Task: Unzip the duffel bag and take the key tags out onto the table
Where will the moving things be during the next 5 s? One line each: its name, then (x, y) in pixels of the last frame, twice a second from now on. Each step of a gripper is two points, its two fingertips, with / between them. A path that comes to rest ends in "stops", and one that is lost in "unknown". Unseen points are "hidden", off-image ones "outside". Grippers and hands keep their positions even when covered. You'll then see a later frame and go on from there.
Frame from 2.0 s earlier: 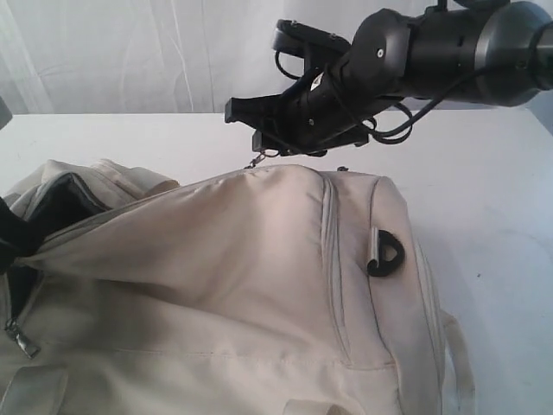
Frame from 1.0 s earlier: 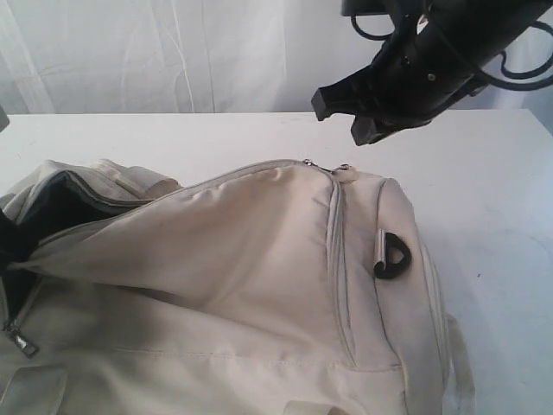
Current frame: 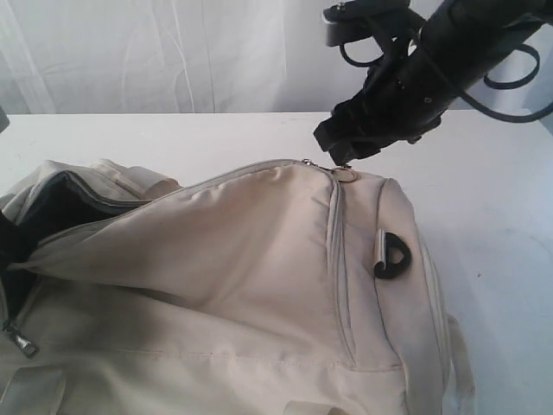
robot's left gripper: (24, 248)/(28, 250) (23, 248)/(28, 251) (23, 248)/(28, 251) (30, 248)/(34, 250) (26, 240)/(31, 242) (83, 145)/(96, 157) (187, 122)/(204, 151) (274, 141)/(291, 178) (292, 148)/(308, 183) (295, 172)/(307, 198) (298, 176)/(299, 179)
robot's right gripper: (331, 158)/(372, 142) (314, 175)/(347, 169) (323, 186)/(356, 178) (323, 202)/(337, 199) (329, 197)/(331, 197) (340, 168)/(341, 168) (350, 187)/(351, 187) (349, 179)/(350, 178) stops

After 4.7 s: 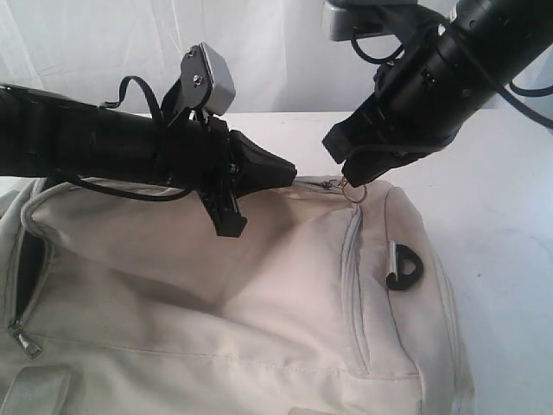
robot's left gripper: (295, 175)/(298, 178) (295, 183)/(308, 222) (299, 164)/(314, 206) (289, 192)/(296, 207) (285, 173)/(287, 178) (281, 162)/(284, 167) (281, 157)/(284, 162) (278, 153)/(281, 158) stops
robot's right gripper: (348, 179)/(349, 179) (349, 178)/(350, 177) (348, 174)/(349, 174) (348, 173)/(349, 173) (405, 178)/(406, 177) (397, 169)/(398, 168) (387, 232)/(388, 231) (416, 266)/(416, 265) (341, 183)/(389, 149) (331, 212)/(360, 180) (342, 198)/(348, 191)

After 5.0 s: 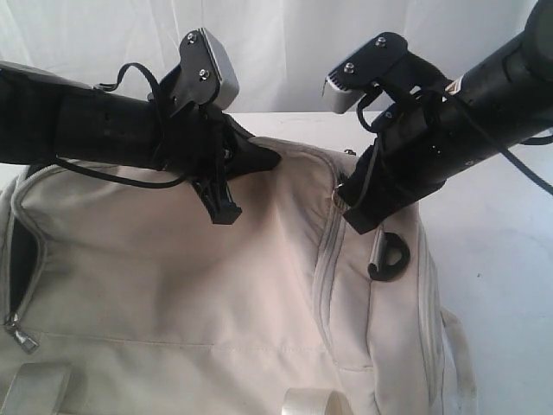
robot's left gripper: (278, 153)/(281, 158) (283, 156)/(286, 161) (286, 138)/(289, 143) (275, 116)/(283, 128) (276, 124)/(289, 177) (311, 123)/(324, 182) (330, 153)/(337, 175) (329, 139)/(332, 145) (322, 130)/(325, 136) (324, 131)/(327, 137) (328, 134)/(331, 140)
robot's right gripper: (342, 198)/(348, 191) (363, 220)/(368, 212) (371, 234)/(376, 226) (370, 211)/(375, 203) (371, 208)/(376, 200) (361, 208)/(366, 201) (359, 218)/(364, 210) (373, 260)/(377, 251) (354, 270)/(359, 262) (369, 319)/(376, 311) (370, 405)/(379, 390)

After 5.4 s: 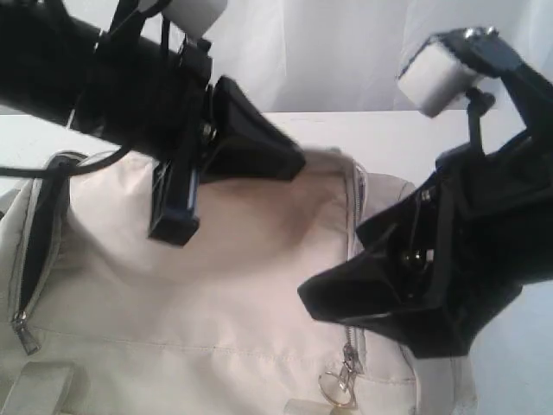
robot's left gripper: (297, 167)/(299, 175) (265, 240)/(264, 250) (255, 234)/(244, 283) (87, 112)/(88, 199) outside outside outside outside outside outside outside
robot's right gripper: (308, 302)/(359, 242) (332, 274)/(357, 181) (253, 260)/(254, 256) outside outside outside (267, 234)/(277, 209) (233, 242)/(233, 242) (97, 355)/(97, 355) outside (164, 243)/(180, 228)

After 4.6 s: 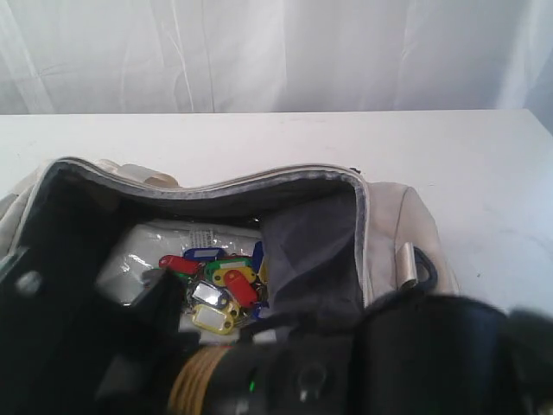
beige duffel bag: (233, 294) (232, 294) (232, 294) (232, 294) (232, 294) (232, 294) (232, 294) (232, 294) (214, 291) (170, 287) (160, 285)
bunch of colourful key tags: (214, 287) (214, 287) (211, 288) (202, 268) (177, 194) (361, 171) (534, 192) (501, 367) (451, 365) (350, 307) (340, 251)
robot's right gripper: outside (172, 239)/(203, 212) (182, 328)/(224, 280) (188, 288)/(200, 273) (172, 146)/(188, 133) (368, 102)/(382, 85) outside (499, 327)/(511, 313) (377, 316)/(388, 308) (259, 277)/(272, 269) (314, 194)/(326, 188)

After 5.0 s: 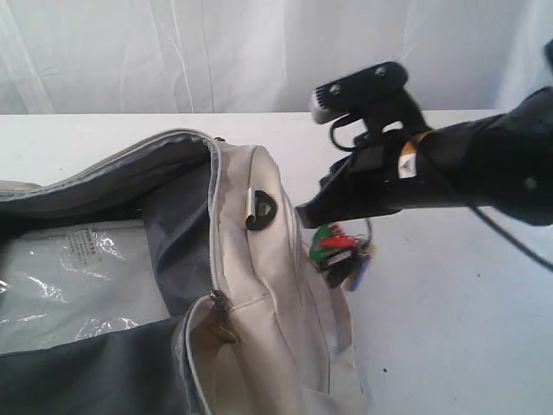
bunch of colourful key tags: (340, 251) (405, 306) (426, 331) (419, 336) (413, 340) stops
robot's right gripper: (314, 194)/(326, 188) (418, 260)/(429, 251) (362, 272)/(405, 248) (432, 148)/(466, 136) outside outside stops

